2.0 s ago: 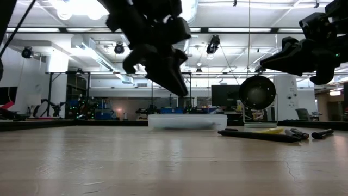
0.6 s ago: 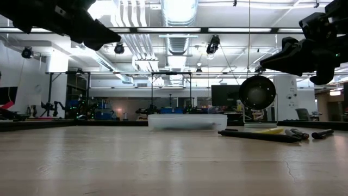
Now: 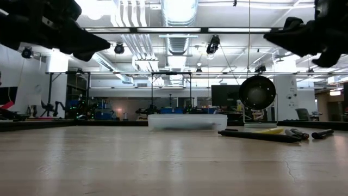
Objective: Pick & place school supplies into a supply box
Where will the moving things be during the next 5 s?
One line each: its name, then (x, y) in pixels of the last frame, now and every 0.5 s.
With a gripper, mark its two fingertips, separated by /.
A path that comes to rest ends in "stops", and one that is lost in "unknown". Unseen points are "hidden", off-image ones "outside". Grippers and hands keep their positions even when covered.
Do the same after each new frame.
robot's left gripper: (110, 44)/(108, 43) (99, 42)/(97, 40) (98, 40)/(96, 39) (99, 43)/(97, 42) (91, 30)/(89, 28) (85, 24)/(83, 22) (88, 29)/(87, 27) (86, 17)/(85, 15) (88, 26)/(87, 24) (90, 32)/(89, 30) (95, 43)/(94, 41)
robot's right gripper: (266, 38)/(263, 37) (262, 24)/(261, 26) (261, 26)/(260, 29) (256, 29)/(256, 31) (250, 20)/(249, 22) (249, 15)/(248, 17) (252, 23)/(251, 25) (261, 35)/(258, 37) (260, 39)/(257, 41) (265, 45)/(262, 47) (261, 57)/(258, 58)

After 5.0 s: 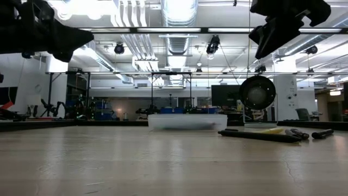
robot's left gripper: (95, 43)/(94, 41) (98, 57)/(97, 55) (99, 70)/(98, 69) (99, 80)/(98, 80) (99, 87)/(97, 86) stops
robot's right gripper: (261, 57)/(258, 58) (253, 67)/(251, 68) (246, 64)/(244, 65) (250, 61)/(249, 63) (282, 66)/(273, 70) (306, 86)/(288, 91) (316, 97)/(297, 100) (318, 118)/(299, 120) (320, 127)/(301, 128) (327, 126)/(306, 126) (328, 131)/(306, 129)

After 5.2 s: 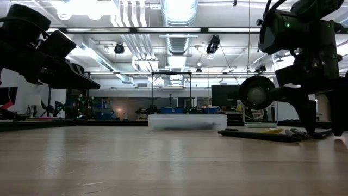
black marker: (322, 134) (322, 134) (323, 134) (323, 134) (324, 134) (326, 134) (323, 130) (314, 124) (278, 112) (248, 101) (226, 85)
robot's right gripper: (337, 137)/(313, 135) (334, 138)/(311, 136) (332, 139)/(309, 137) (336, 143)/(319, 141) (334, 143)/(326, 142) (332, 143)/(329, 143) (328, 137)/(325, 137) (314, 127)/(312, 127) (274, 114)/(272, 113) (247, 103)/(245, 102) (216, 79)/(215, 78)

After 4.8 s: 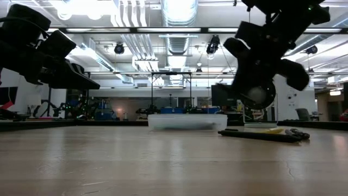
black marker: (235, 93) (212, 72) (205, 90) (194, 95) (194, 117) (194, 126) stops
robot's right gripper: (233, 94)/(232, 93) (207, 71)/(207, 70) (195, 87)/(195, 87) (187, 94)/(187, 94) (185, 94)/(186, 90) (193, 100)/(193, 96) (206, 96)/(205, 93) (222, 92)/(221, 91) (247, 83)/(243, 85) (268, 104)/(262, 105) (267, 112)/(262, 113)

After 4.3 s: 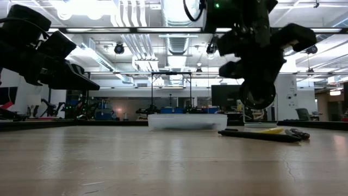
robot's right gripper: (264, 99)/(259, 100) (261, 105)/(257, 107) (277, 125)/(271, 125) (264, 125)/(258, 125) (267, 126)/(261, 125) (260, 127)/(254, 126) (262, 128)/(256, 127) (267, 136)/(261, 134) (263, 134)/(257, 133) stops

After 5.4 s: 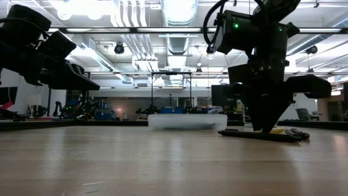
yellow highlighter: (266, 132) (260, 128) (254, 124) (223, 105) (200, 93) (195, 92) (195, 104) (195, 120) (198, 121) stops
robot's right gripper: (264, 136)/(258, 135) (262, 135)/(260, 135) (250, 126)/(250, 126) (211, 102)/(211, 102) (193, 91)/(192, 91) (189, 91)/(189, 90) (188, 95)/(188, 94) (188, 95)/(188, 94) (188, 96)/(189, 95) (210, 104)/(209, 103) (236, 107)/(234, 108)

